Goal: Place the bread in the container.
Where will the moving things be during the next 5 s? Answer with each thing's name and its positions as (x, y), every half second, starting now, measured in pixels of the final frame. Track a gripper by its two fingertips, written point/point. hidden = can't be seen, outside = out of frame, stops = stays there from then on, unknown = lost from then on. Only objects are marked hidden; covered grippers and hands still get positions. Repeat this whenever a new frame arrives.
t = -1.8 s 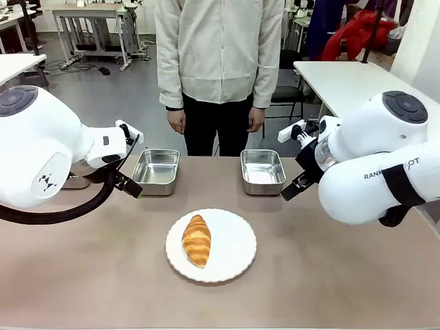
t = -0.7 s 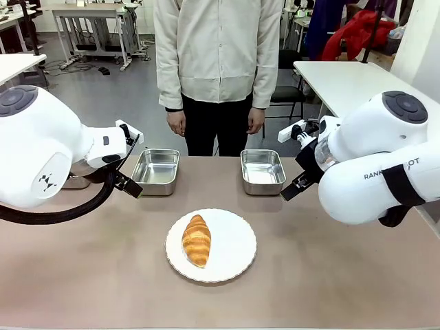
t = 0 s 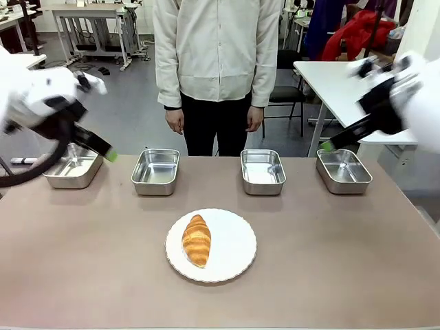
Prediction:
robot's left gripper: (108, 157)/(87, 145) (28, 146)/(26, 133) (34, 146)/(31, 133) (11, 132)/(13, 121) outside outside stops
robot's right gripper: (355, 131)/(331, 143) (407, 122)/(388, 132) (406, 121)/(387, 132) (432, 105)/(413, 115) outside/(430, 113) outside/(436, 112) outside/(439, 107) stops

